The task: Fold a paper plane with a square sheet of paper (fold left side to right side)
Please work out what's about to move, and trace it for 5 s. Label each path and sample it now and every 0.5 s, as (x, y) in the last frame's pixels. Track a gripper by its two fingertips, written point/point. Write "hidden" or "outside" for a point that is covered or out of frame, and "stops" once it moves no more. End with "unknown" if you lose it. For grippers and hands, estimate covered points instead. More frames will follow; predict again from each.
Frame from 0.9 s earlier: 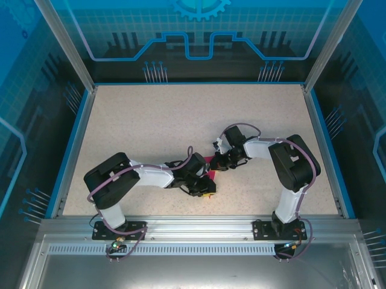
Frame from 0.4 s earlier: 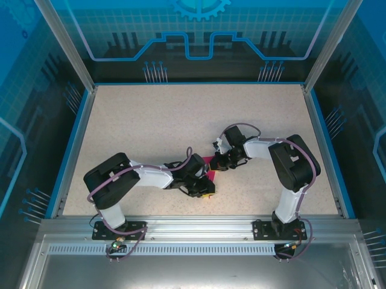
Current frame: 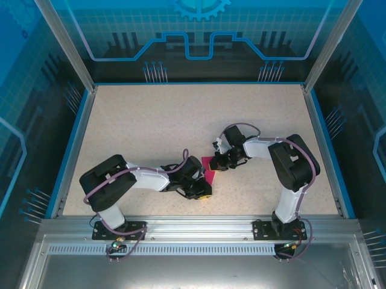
red paper plane: (209, 172) (209, 172) (209, 172) (209, 172) (210, 172) (207, 169) (203, 166) (205, 167) (213, 172) (215, 172) (216, 171)
robot's left gripper: (209, 196)/(211, 196) (205, 198)/(207, 197) (211, 188)/(214, 187) (208, 193)/(210, 192) (201, 197)/(205, 196) (182, 176)/(190, 173) (178, 174)/(187, 172) (165, 169)/(176, 165) (159, 170)/(171, 166) (160, 171)/(175, 166) (160, 170)/(176, 165)
robot's right gripper: (210, 170)/(211, 170) (210, 170)/(211, 170) (210, 170)/(211, 170) (210, 170)/(211, 170) (211, 168)/(212, 168) (215, 158)/(227, 157) (214, 174)/(216, 173) (208, 163)/(208, 163) (220, 172)/(224, 172) (219, 171)/(229, 168) (216, 180)/(223, 178)

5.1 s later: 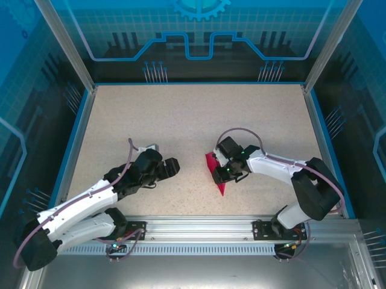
red paper plane: (217, 171) (215, 169) (213, 138) (212, 134) stops
robot's left gripper: (160, 170)/(176, 165) (159, 170)/(177, 165) (160, 167)/(179, 165) (160, 165)/(180, 166) (159, 165)/(179, 166) (155, 163)/(175, 161) (131, 150)/(151, 143) (123, 143)/(146, 142) (127, 141)/(148, 141) (126, 138)/(146, 138) (126, 135)/(146, 135)
robot's right gripper: (216, 180)/(222, 178) (218, 178)/(219, 177) (215, 147)/(216, 147) (212, 140)/(214, 140) (211, 142)/(214, 141) (211, 141)/(218, 140) (226, 134)/(246, 131) (262, 149)/(283, 152) (253, 139)/(273, 137) (251, 137)/(271, 135) (250, 137)/(271, 135)

